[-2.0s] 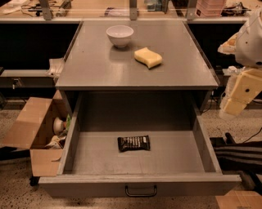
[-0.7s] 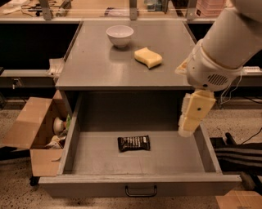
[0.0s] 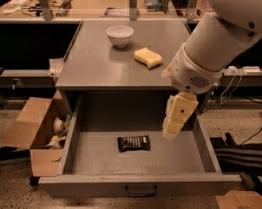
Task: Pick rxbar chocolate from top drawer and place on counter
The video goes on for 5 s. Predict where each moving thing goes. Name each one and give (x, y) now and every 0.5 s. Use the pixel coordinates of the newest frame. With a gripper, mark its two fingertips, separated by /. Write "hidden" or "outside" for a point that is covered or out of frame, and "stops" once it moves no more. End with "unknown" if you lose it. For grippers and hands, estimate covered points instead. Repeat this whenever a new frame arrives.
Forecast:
robot gripper with yellow fingers: (168, 137)/(162, 75) (164, 147)/(155, 88) (160, 158)/(150, 103) (147, 155)/(138, 102) (140, 153)/(131, 101) (138, 152)/(130, 101) (142, 151)/(135, 102) (153, 159)/(144, 114) (159, 164)/(149, 122) stops

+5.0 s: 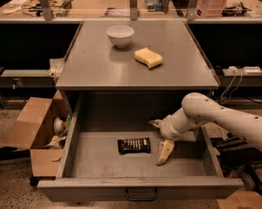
robot gripper with yellow fingers: (159, 164)/(149, 122) (160, 164)/(150, 122) (160, 164)/(150, 122) (160, 163)/(150, 121) (161, 162)/(151, 121) (161, 162)/(151, 120) (162, 161)/(151, 120) (162, 161)/(151, 120) (162, 161)/(151, 120) (159, 165)/(147, 122) (156, 169)/(143, 124)

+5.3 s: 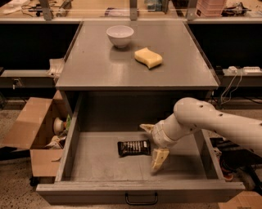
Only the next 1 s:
robot gripper with yellow fingers: (154, 171)/(140, 126) (153, 170)/(138, 123) (153, 169)/(137, 120)

